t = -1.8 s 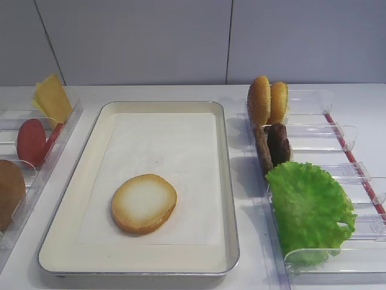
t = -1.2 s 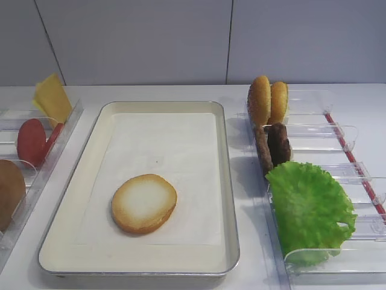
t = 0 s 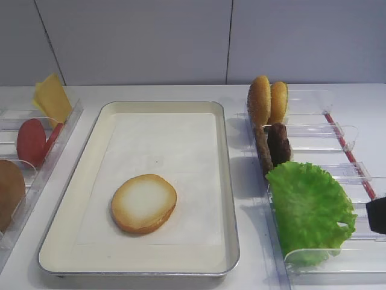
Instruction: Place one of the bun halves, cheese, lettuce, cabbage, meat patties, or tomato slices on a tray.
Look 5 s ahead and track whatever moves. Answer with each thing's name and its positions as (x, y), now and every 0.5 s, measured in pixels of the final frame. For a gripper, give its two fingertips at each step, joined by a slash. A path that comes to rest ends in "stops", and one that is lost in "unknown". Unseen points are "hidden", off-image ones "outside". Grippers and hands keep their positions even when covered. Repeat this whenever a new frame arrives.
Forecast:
round green lettuce leaf: (310, 207) (310, 207) (310, 207) (310, 207) (308, 207) (309, 205) (313, 202) (318, 190) (325, 114) (327, 91) (284, 112)
robot's right gripper: (384, 227)/outside (344, 214)/(376, 214) (325, 207)/(355, 208) (310, 207)/(337, 210) (309, 208)/(330, 210) (321, 201)/(323, 202) (324, 201)/(326, 201) (336, 189)/(339, 189) (350, 98)/(353, 98) (357, 76)/(360, 77) (301, 111)/(304, 112)

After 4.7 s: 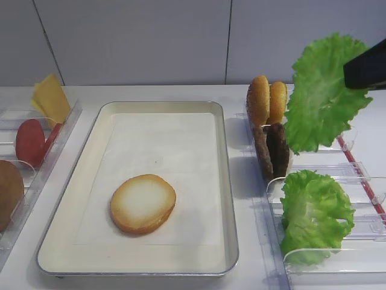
round green lettuce leaf: (327, 92) (250, 127) (172, 161) (95, 195) (110, 198) (129, 201) (140, 201) (147, 200) stops
robot's right gripper: (352, 83)/(354, 84) (247, 136)/(249, 136) (147, 173)/(149, 172) (97, 179)/(100, 179) (136, 183)/(139, 182) (152, 182)/(155, 182) (161, 184)/(165, 182) (132, 194)/(175, 179) (142, 193)/(184, 174) (151, 133)/(193, 109) (171, 104)/(215, 77)

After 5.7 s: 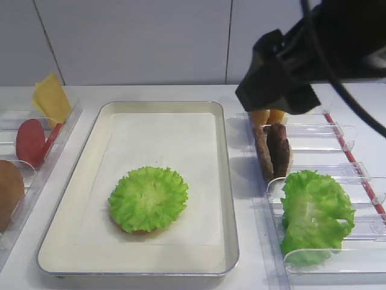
robot's right gripper: (254, 101)/(301, 73) (343, 129)/outside outside outside outside outside outside outside outside outside outside

